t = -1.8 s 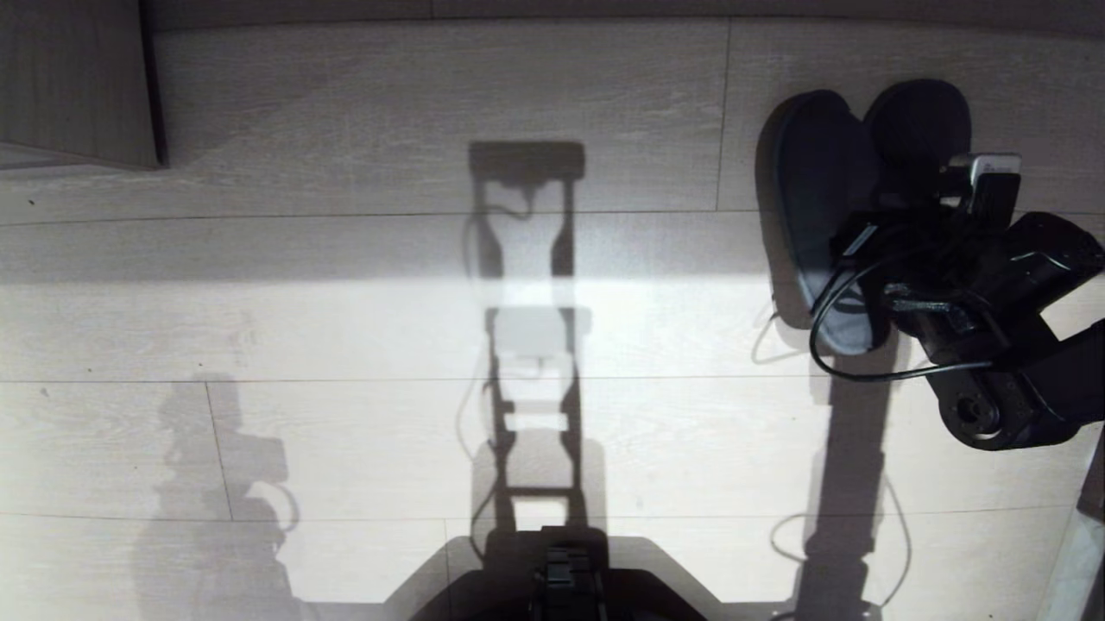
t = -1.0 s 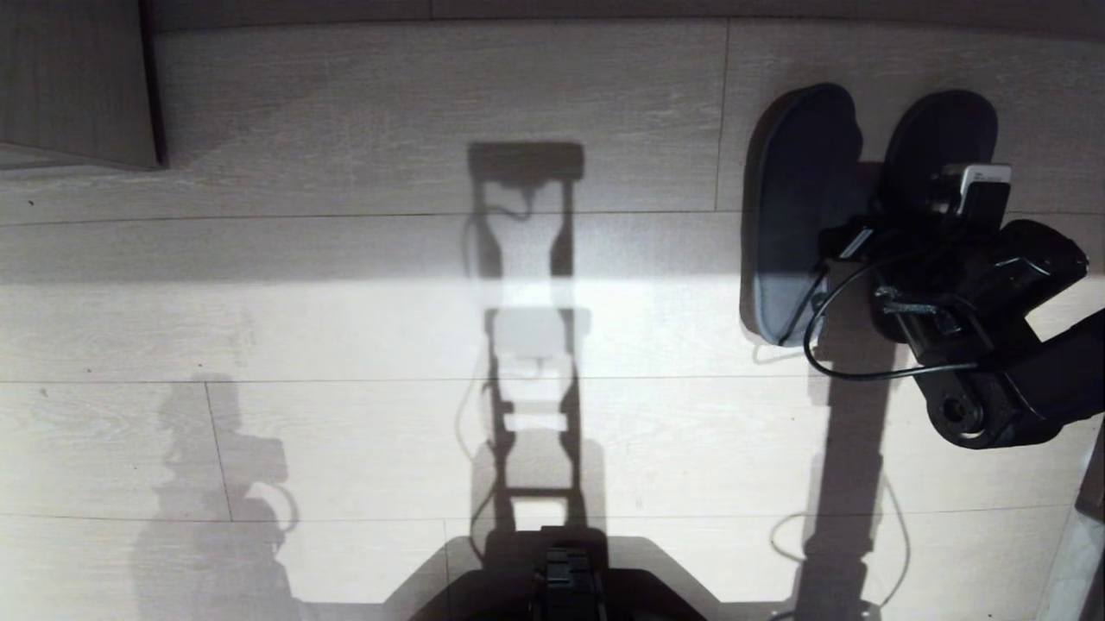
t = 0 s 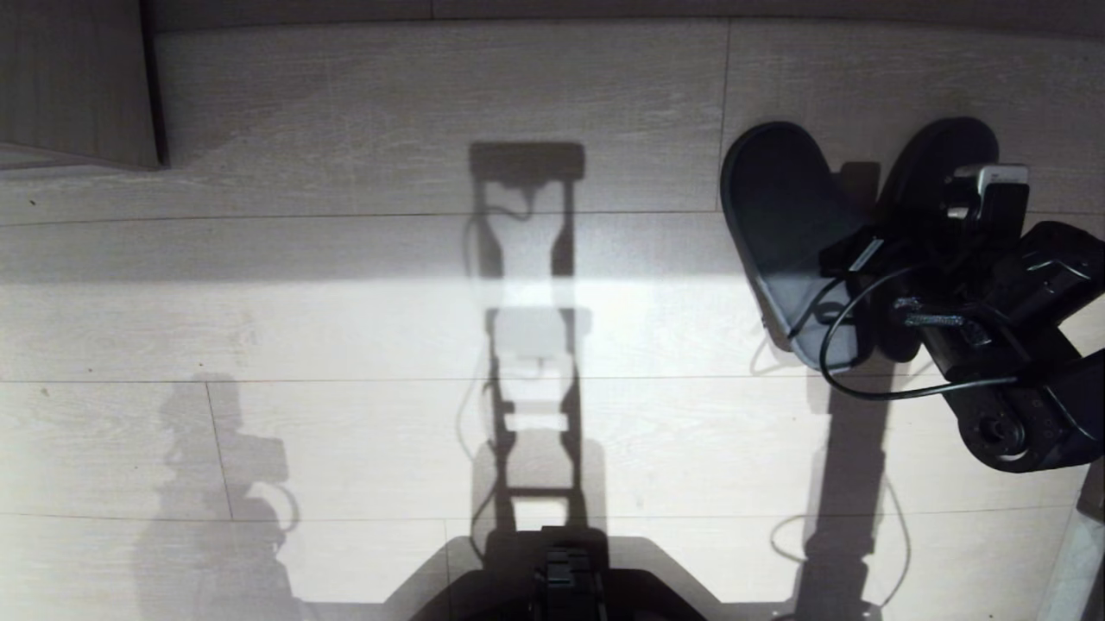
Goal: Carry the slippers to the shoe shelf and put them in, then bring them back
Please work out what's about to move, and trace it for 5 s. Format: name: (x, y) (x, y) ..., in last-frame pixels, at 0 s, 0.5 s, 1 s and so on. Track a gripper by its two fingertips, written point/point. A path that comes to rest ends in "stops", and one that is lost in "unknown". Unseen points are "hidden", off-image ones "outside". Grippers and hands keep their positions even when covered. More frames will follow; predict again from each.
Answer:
dark grey slipper: (798, 242) (791, 243) (788, 242) (787, 242) (787, 242) (787, 242) (786, 242) (777, 245) (764, 249) stops
dark grey slipper: (927, 235) (923, 240) (916, 237) (915, 236) (915, 236) (915, 236) (898, 233) (870, 231) (854, 231) stops
robot's right gripper: (832, 197)/(914, 198) (826, 223)/(915, 218) (818, 260)/(906, 251) (861, 264)/(949, 255) (1012, 194)/(1021, 194) (1025, 200)/(1028, 201) (954, 200)/(957, 200) (918, 188)/(921, 187) (931, 167)/(933, 167) (1013, 136)/(1016, 135) outside

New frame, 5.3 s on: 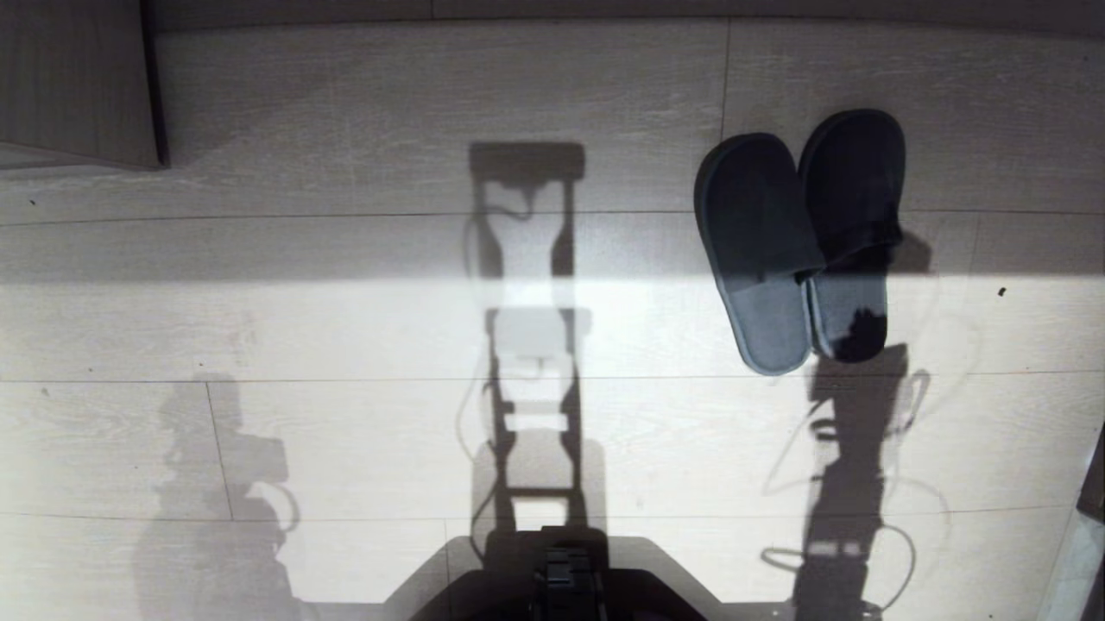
dark grey slipper: (760, 250) (760, 250) (760, 250) (760, 250) (760, 250) (738, 272) (718, 298) (701, 323) (687, 347) (677, 371) (669, 395)
dark grey slipper: (851, 231) (851, 231) (851, 231) (851, 231) (851, 231) (821, 254) (790, 282) (766, 310) (746, 335) (731, 359) (720, 384)

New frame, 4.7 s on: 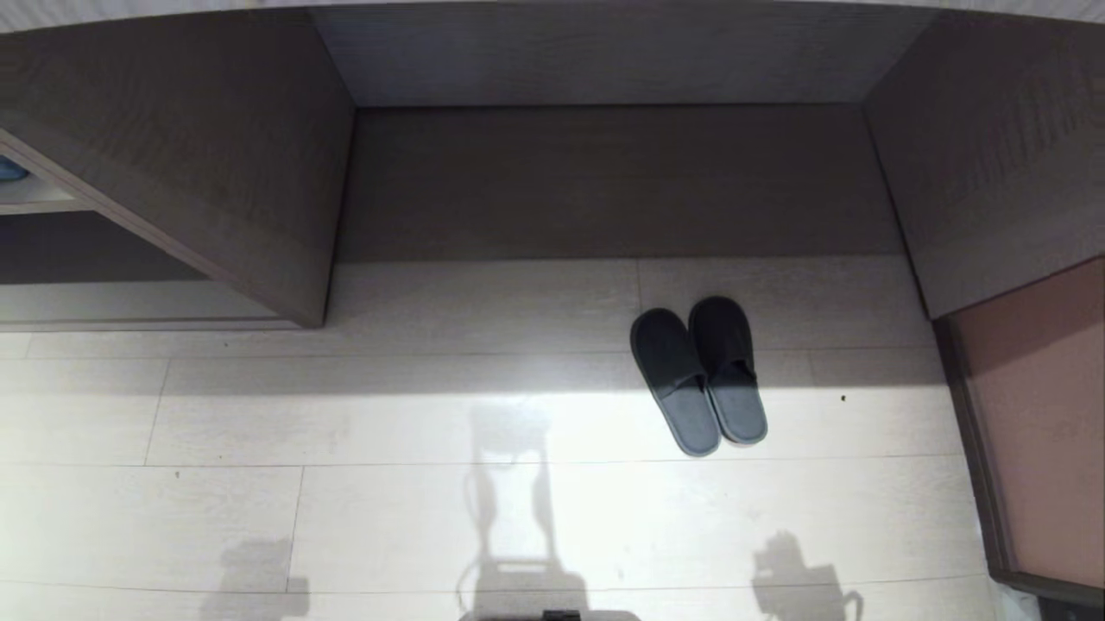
dark grey slipper: (673, 379) (667, 403) (662, 427) (658, 452) (655, 477) (652, 502) (650, 526) (650, 549) (655, 549) (683, 548) (723, 545)
dark grey slipper: (727, 367) (717, 392) (709, 416) (703, 441) (698, 466) (693, 492) (692, 516) (691, 538) (697, 537) (723, 536) (761, 533)

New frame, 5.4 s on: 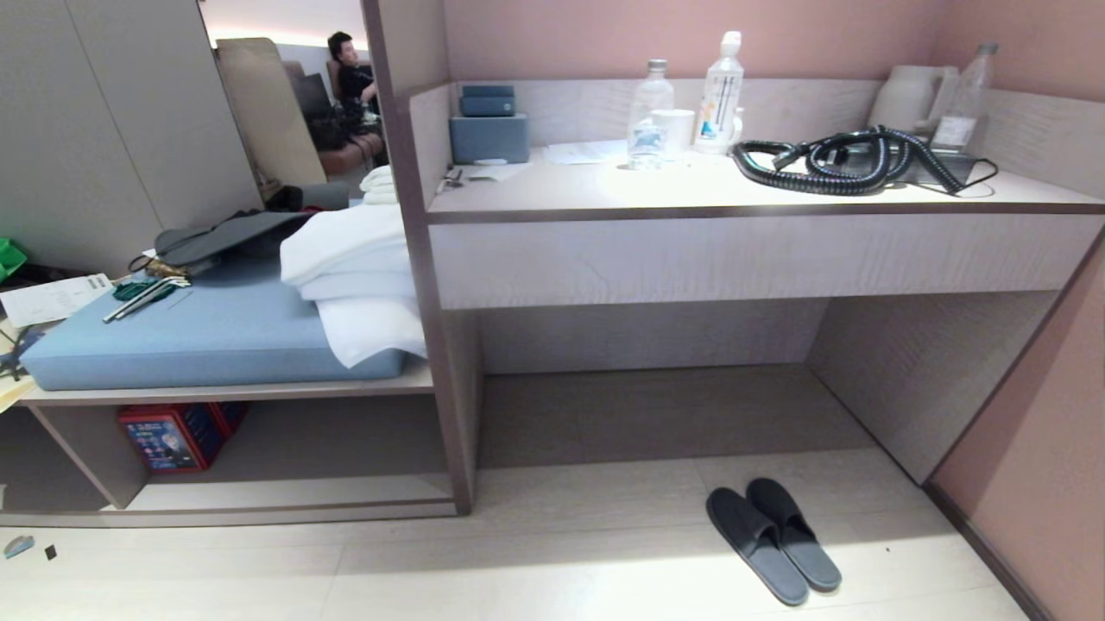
dark grey slipper: (754, 543) (794, 541) (834, 539) (872, 536) (907, 532) (943, 529) (977, 523) (981, 513) (975, 502) (956, 478) (931, 450)
dark grey slipper: (793, 531) (830, 529) (868, 527) (903, 524) (937, 519) (971, 515) (1002, 510) (1006, 501) (1001, 489) (981, 467) (955, 441)

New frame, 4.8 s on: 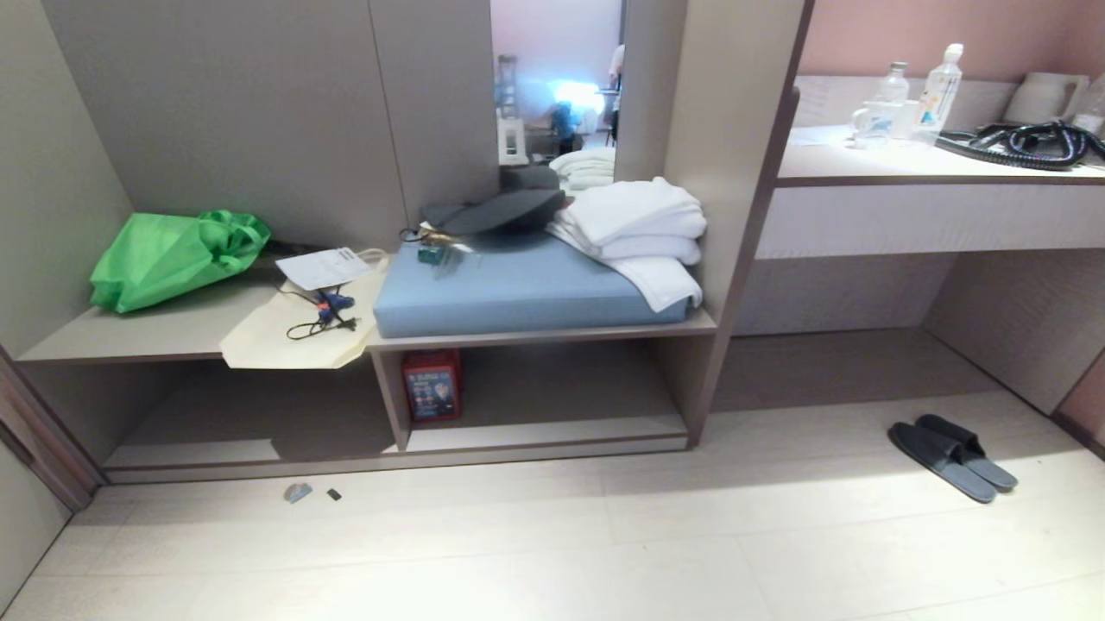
dark grey slipper: (941, 461) (917, 436) (896, 413) (877, 392) (859, 373) (844, 357) (833, 346) (832, 345) (734, 319) (677, 309) (654, 305)
dark grey slipper: (965, 450) (940, 427) (918, 405) (899, 385) (881, 367) (865, 351) (854, 341) (853, 340) (752, 314) (693, 303) (670, 298)

